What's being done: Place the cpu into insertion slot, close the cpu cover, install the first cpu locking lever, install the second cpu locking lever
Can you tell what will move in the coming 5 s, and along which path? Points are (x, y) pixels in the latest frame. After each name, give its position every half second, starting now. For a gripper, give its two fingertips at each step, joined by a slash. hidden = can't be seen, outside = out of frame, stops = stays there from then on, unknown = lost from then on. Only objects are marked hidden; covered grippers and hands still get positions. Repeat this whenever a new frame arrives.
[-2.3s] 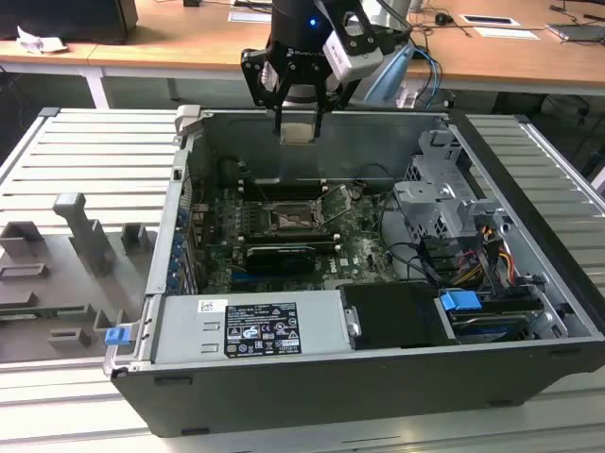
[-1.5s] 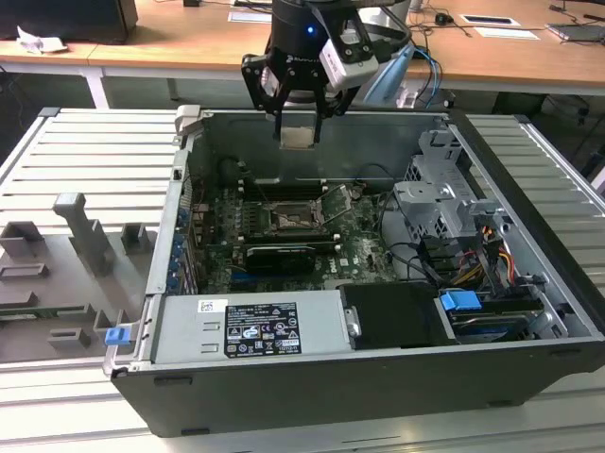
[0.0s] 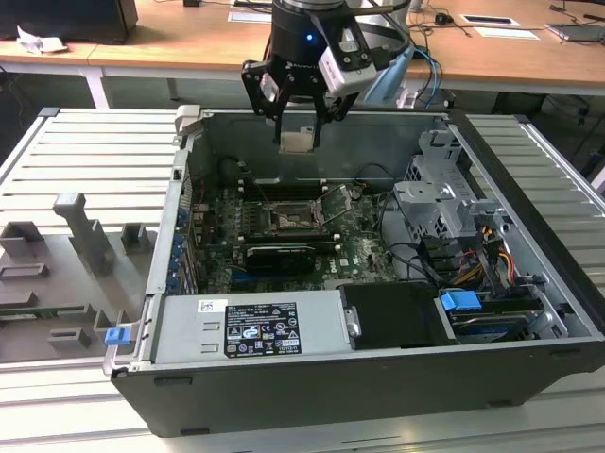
silver square CPU: (296, 143) (297, 144) (297, 146) (297, 148) (297, 150) (297, 152) (297, 153) stops
gripper: (312, 149)/(279, 147) (313, 151)/(280, 148) (314, 153)/(281, 148) (314, 156)/(283, 150) (314, 158)/(283, 152) (314, 159)/(283, 152) (314, 163)/(284, 155) (314, 164)/(284, 156) stops

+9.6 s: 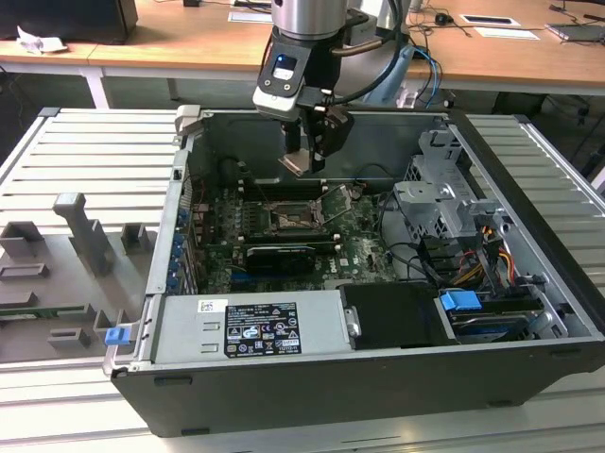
gripper: (314, 175)/(294, 159) (314, 176)/(294, 159) (314, 177)/(295, 159) (314, 177)/(296, 159) (313, 178)/(297, 160) (313, 179)/(298, 160) (312, 180)/(299, 160) (312, 181)/(300, 161) (311, 183)/(300, 163) (311, 186)/(300, 166) (311, 188)/(300, 168)

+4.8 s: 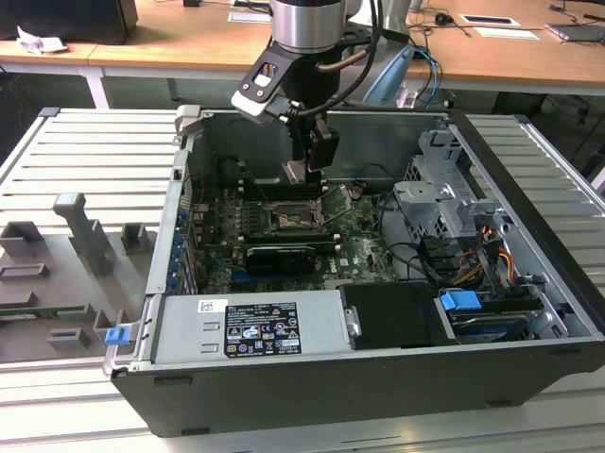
silver square CPU: (302, 171) (301, 172) (301, 173) (301, 175) (301, 176) (301, 178) (301, 181) (301, 183) (301, 186) stops
gripper: (311, 187)/(300, 167) (311, 189)/(300, 169) (310, 190)/(301, 170) (310, 191)/(301, 171) (309, 193)/(302, 172) (309, 195)/(302, 175) (308, 198)/(302, 177) (308, 201)/(302, 180) (307, 203)/(302, 183) stops

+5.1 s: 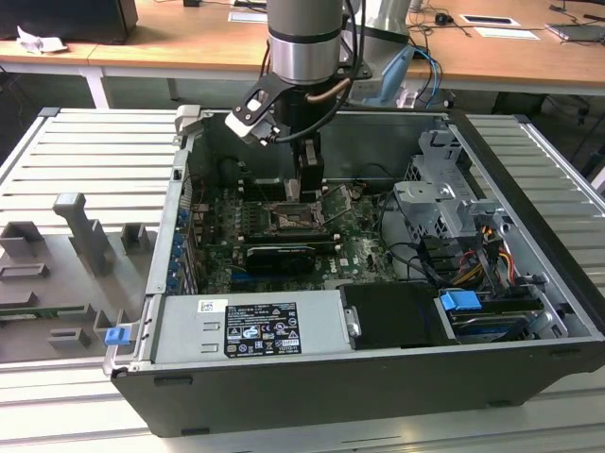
silver square CPU: (301, 191) (301, 192) (301, 194) (301, 196) (301, 197) (301, 199) (300, 200) (300, 201) stops
gripper: (307, 207)/(302, 186) (307, 209)/(302, 188) (306, 211)/(302, 190) (306, 212)/(302, 192) (306, 213)/(302, 193) (306, 215)/(302, 195) (306, 217)/(301, 196) stops

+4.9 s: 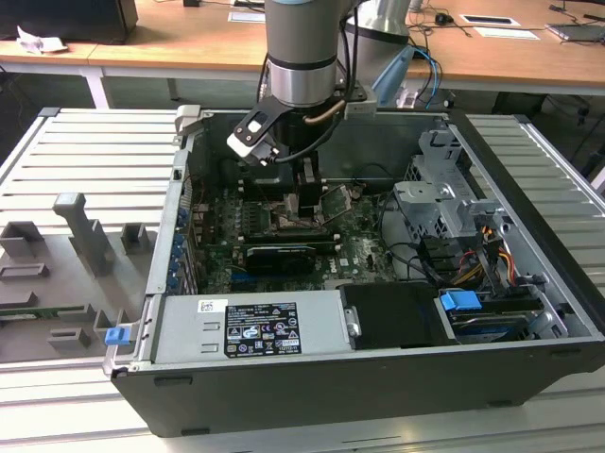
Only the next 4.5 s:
gripper: (305, 220)/(301, 200) (305, 222)/(301, 201) (305, 223)/(301, 203) (305, 224)/(301, 204) (305, 225)/(301, 205) (304, 225)/(300, 205) (302, 223)/(298, 204) (295, 225)/(292, 206) stops

